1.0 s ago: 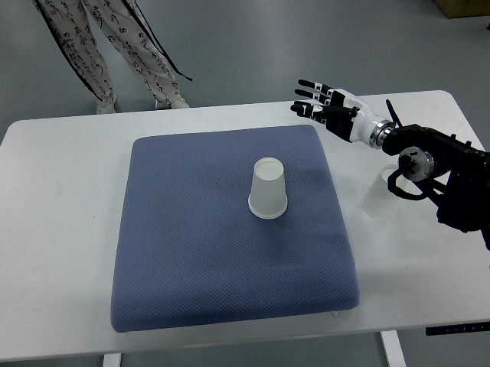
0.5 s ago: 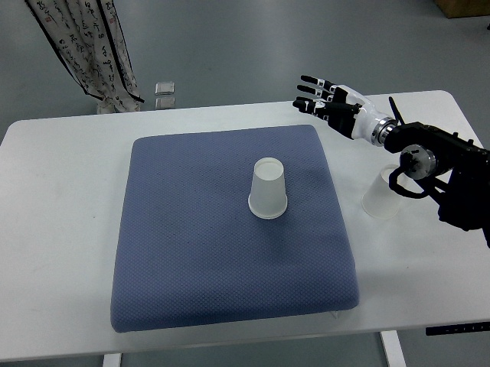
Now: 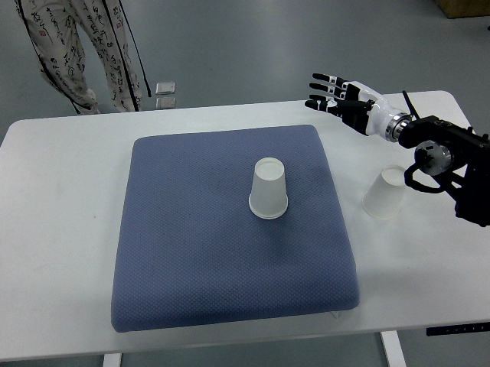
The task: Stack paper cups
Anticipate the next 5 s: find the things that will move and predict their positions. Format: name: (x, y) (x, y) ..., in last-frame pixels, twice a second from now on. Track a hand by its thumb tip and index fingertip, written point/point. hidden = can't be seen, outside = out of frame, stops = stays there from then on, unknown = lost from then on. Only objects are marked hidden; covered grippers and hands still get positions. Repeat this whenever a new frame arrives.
white paper cup: (384, 193) (384, 193) (384, 193) (384, 193) (384, 193) (381, 188) (366, 164) (352, 140) (331, 118) (302, 109) (285, 132)
five-fingered robot hand: (305, 103)/(312, 106) (335, 116)/(343, 102) (375, 163)/(374, 130) (391, 187)/(385, 150) (400, 199)/(397, 162) (396, 190)/(399, 164) (383, 166)/(387, 138) (370, 141)/(376, 112) (350, 118)/(357, 88) (322, 108)/(327, 78) (304, 130)/(305, 101)

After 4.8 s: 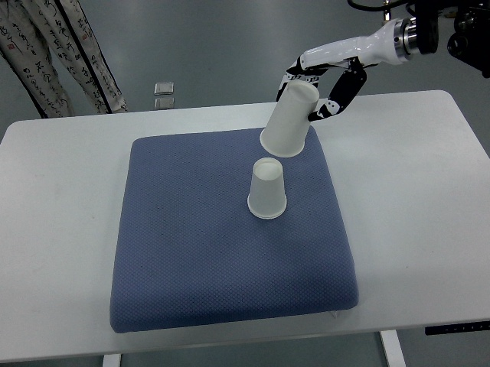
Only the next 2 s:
white paper cup: (289, 120) (279, 151) (272, 160) (270, 180) (269, 193)
five-fingered robot hand: (309, 118)/(312, 88) (297, 148)/(296, 120) (290, 157)/(288, 128) (295, 164)/(280, 127) (299, 168)/(275, 127)

